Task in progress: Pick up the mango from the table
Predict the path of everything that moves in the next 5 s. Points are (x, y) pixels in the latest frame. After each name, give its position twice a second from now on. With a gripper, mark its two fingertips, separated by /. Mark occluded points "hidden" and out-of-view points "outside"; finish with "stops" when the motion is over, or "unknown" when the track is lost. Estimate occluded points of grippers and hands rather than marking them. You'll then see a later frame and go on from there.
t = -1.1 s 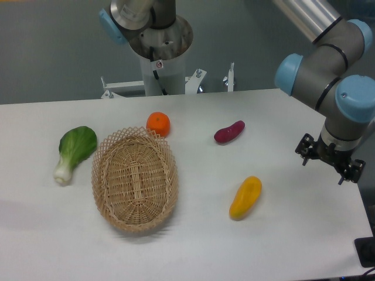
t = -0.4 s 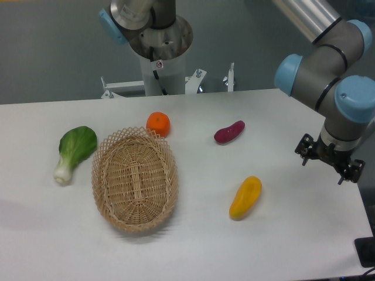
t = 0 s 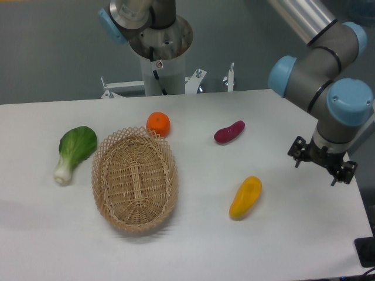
yellow mango: (246, 197) (246, 197) (246, 197) (246, 197) (245, 197) (243, 196) (248, 192) (271, 184) (295, 175) (308, 169) (310, 168)
gripper: (333, 182)/(300, 165) (293, 192)/(261, 176) (260, 202)/(231, 185) (255, 212)/(226, 197) (251, 213)/(222, 199) (245, 210)/(230, 204) (246, 207)/(238, 204) (271, 196)/(262, 193) (297, 190)/(284, 185) (310, 185)/(298, 180) (311, 184)/(299, 179)

